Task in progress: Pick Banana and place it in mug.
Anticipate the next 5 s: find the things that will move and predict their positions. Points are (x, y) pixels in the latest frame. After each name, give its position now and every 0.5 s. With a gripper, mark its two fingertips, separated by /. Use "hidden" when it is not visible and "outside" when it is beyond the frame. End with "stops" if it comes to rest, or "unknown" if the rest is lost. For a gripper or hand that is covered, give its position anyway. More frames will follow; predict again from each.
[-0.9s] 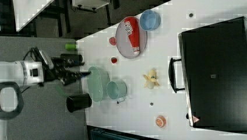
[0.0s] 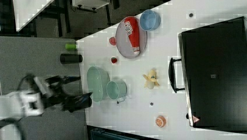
peeled toy banana: (151, 79) (151, 79) (151, 79) (150, 79) (150, 79) (147, 79) (133, 80) (110, 84) (92, 88) (87, 90) (90, 91)
robot gripper: (93, 93)/(81, 78) (125, 91)/(113, 81) (150, 88)/(138, 84) (151, 86)/(142, 83) (153, 84)/(146, 82) (151, 82)/(146, 81) (139, 84)/(133, 83) (118, 89)/(112, 87) (100, 93)/(94, 92) (94, 94)/(89, 93) (94, 95)/(89, 93)

